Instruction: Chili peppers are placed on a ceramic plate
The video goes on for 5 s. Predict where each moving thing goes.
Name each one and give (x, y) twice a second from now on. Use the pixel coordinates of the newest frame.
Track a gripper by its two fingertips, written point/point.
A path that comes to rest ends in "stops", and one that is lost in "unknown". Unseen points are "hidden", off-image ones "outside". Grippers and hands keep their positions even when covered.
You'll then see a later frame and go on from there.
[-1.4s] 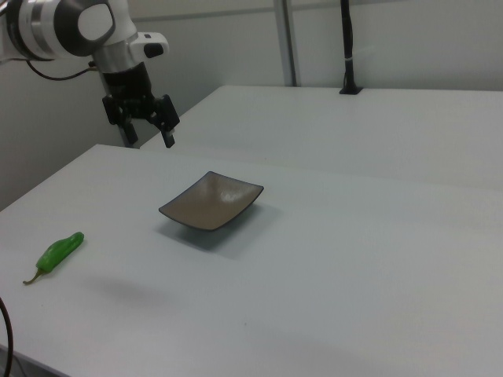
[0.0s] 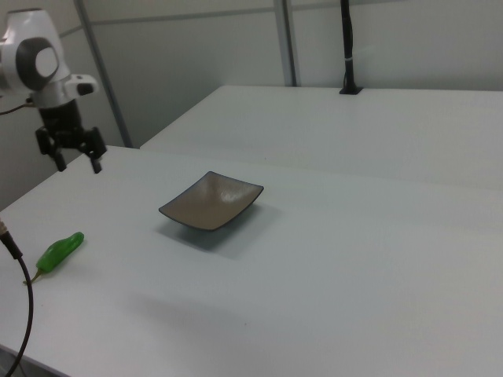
green chili pepper: (59, 253) (59, 253) (59, 253) (63, 247) (69, 238) (92, 214) (131, 186) (164, 187) (197, 187) (214, 190) (215, 194)
gripper: (99, 172)/(66, 170) (74, 201)/(46, 197) (70, 232)/(44, 228) (73, 252)/(48, 249) (69, 252)/(59, 251) (95, 211)/(86, 209) (149, 183)/(140, 179) (196, 170)/(187, 166) (218, 184)/(209, 180) (221, 193)/(212, 189) (223, 196)/(212, 191)

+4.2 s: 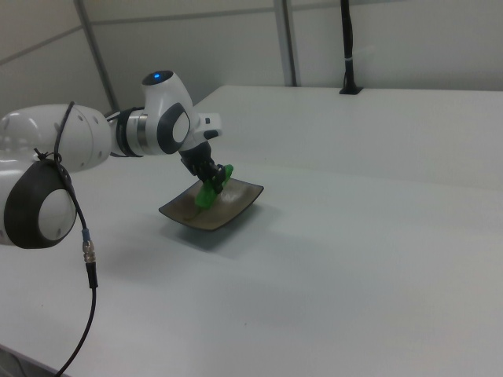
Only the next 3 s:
green chili pepper: (213, 188) (214, 192) (216, 196) (218, 200) stops
gripper: (220, 191)/(211, 187) (222, 195)/(213, 191) (227, 197)/(207, 189) (227, 193)/(203, 184) (203, 166)/(180, 159) (156, 141)/(132, 133) (154, 148)/(124, 141)

